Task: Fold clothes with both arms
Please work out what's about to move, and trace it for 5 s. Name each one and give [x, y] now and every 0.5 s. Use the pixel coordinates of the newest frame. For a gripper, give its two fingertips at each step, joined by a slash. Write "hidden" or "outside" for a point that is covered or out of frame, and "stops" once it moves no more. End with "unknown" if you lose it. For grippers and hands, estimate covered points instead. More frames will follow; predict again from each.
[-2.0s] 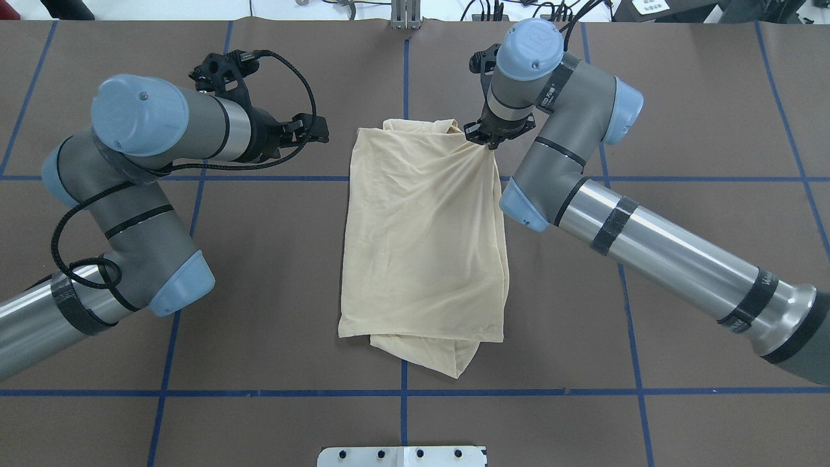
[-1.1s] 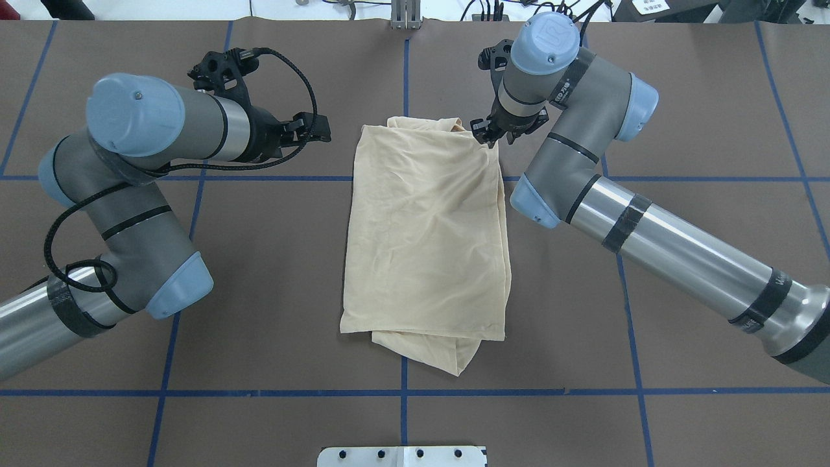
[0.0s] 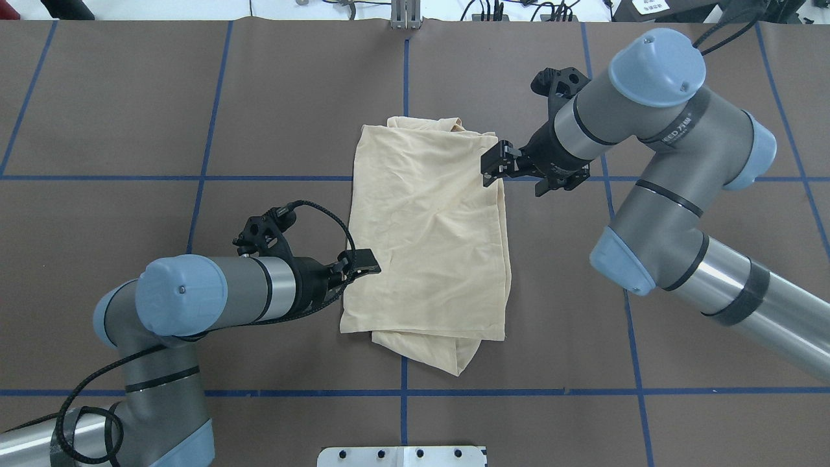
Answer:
robot's left gripper: [338, 289]/[377, 264] [338, 316]/[378, 293] [336, 326]/[375, 305] [341, 336]/[377, 318] [347, 333]/[373, 320] [352, 329]/[366, 322] [357, 323]/[358, 323] stops
robot's right gripper: [485, 181]/[533, 190] [490, 197]/[538, 206] [489, 200]/[537, 209] [489, 201]/[537, 210] [489, 201]/[537, 210] [490, 201]/[538, 210] [486, 205]/[535, 215] [463, 255]/[512, 271] [456, 322]/[506, 340] [455, 333]/[504, 350] [451, 331]/[499, 347]

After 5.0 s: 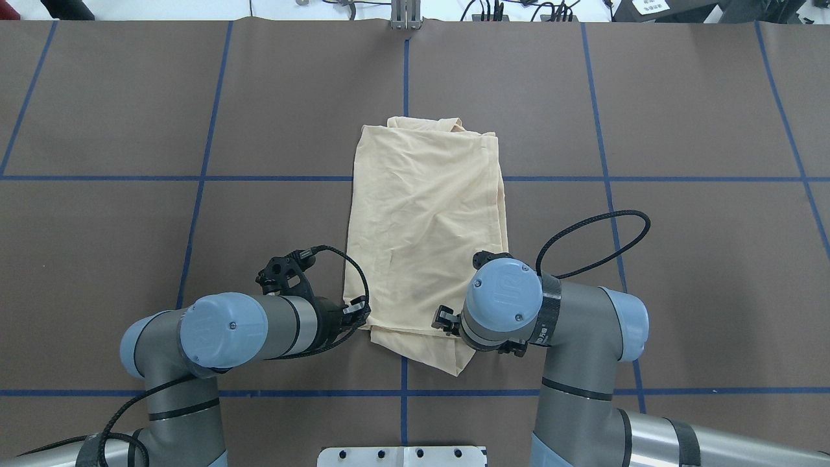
cream shirt: [427, 239] [427, 239] [427, 239] [427, 239] [427, 246] [426, 258] [422, 268] [419, 263] [418, 244] [417, 225] [416, 219]
robot's left gripper: [361, 318]/[362, 318] [361, 318]/[362, 318] [361, 318]/[362, 318] [361, 319]/[362, 318] [362, 321]/[363, 320] [369, 370]/[370, 369] [372, 398]/[372, 398] [353, 326]/[354, 325] [345, 218]/[346, 218] [348, 192]/[349, 192] [347, 191]/[348, 191]
robot's right gripper: [451, 331]/[499, 347] [452, 333]/[497, 348] [460, 337]/[485, 345] [470, 334]/[471, 335] [468, 336]/[469, 336] [478, 355]/[480, 356] [483, 363]/[485, 364] [490, 279]/[492, 279] [465, 194]/[467, 194] [456, 165]/[457, 166] [443, 160]/[444, 160]

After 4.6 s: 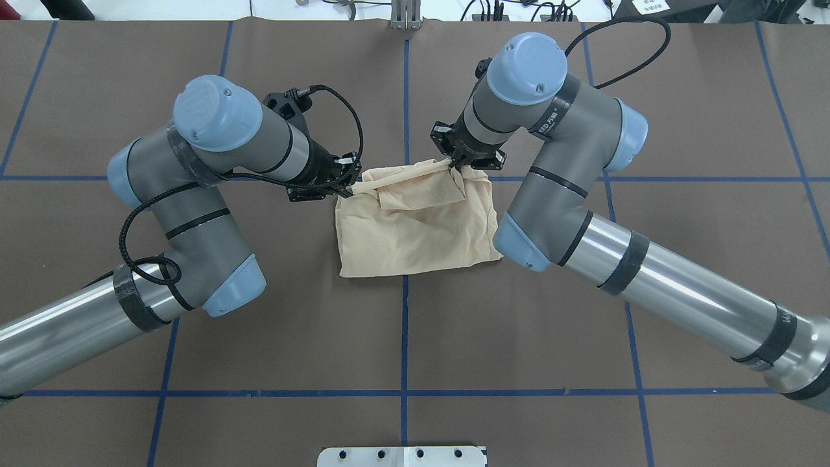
robot's left gripper: [348, 192]/[349, 191] [347, 191]/[348, 191] [331, 188]/[353, 178] [283, 187]/[326, 167] [249, 190]/[296, 174] [240, 192]/[288, 176] [237, 194]/[284, 178] [235, 195]/[282, 179] [233, 195]/[280, 179] stops
robot's right gripper: [453, 163]/[454, 164] [441, 160]/[443, 160] [434, 151]/[454, 161] [414, 146]/[458, 166] [391, 198]/[437, 209] [394, 215]/[440, 213] [385, 200]/[430, 197] [380, 163]/[424, 161] [366, 134]/[411, 132] [360, 161]/[405, 158] [360, 170]/[404, 166]

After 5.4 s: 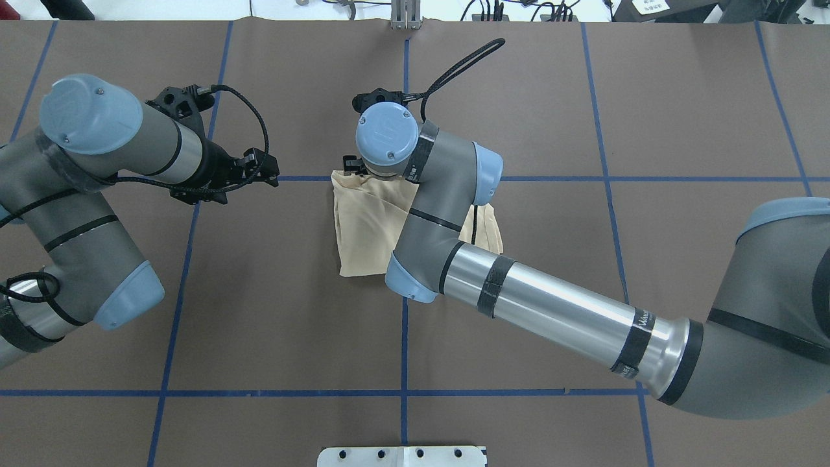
robot's left gripper: [228, 197]/[274, 182] [225, 195]/[272, 179] [216, 183]/[263, 168] [214, 180]/[261, 165] [214, 180]/[261, 165] [213, 180]/[260, 165] [212, 181]/[259, 166] [201, 166]/[249, 153] [146, 134]/[195, 130] [46, 104]/[98, 108] outside/[13, 70]
robot's right gripper: [362, 171]/[406, 166] [352, 158]/[396, 154] [340, 145]/[386, 141] [364, 167]/[410, 163] [387, 171]/[431, 164] [380, 158]/[422, 151] [367, 143]/[410, 136] [368, 132]/[412, 127] [430, 118]/[478, 113] [554, 104]/[606, 90] [688, 101]/[739, 83]

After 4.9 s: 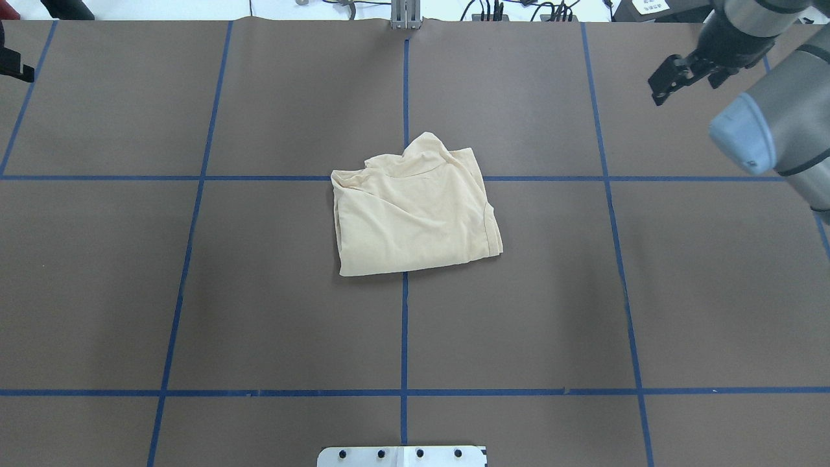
robot's left gripper: outside/[29, 77] outside outside outside outside outside outside stops
robot's right gripper: [659, 101]/[711, 84] [731, 108]/[783, 88] [788, 116]/outside outside outside outside outside outside outside outside outside

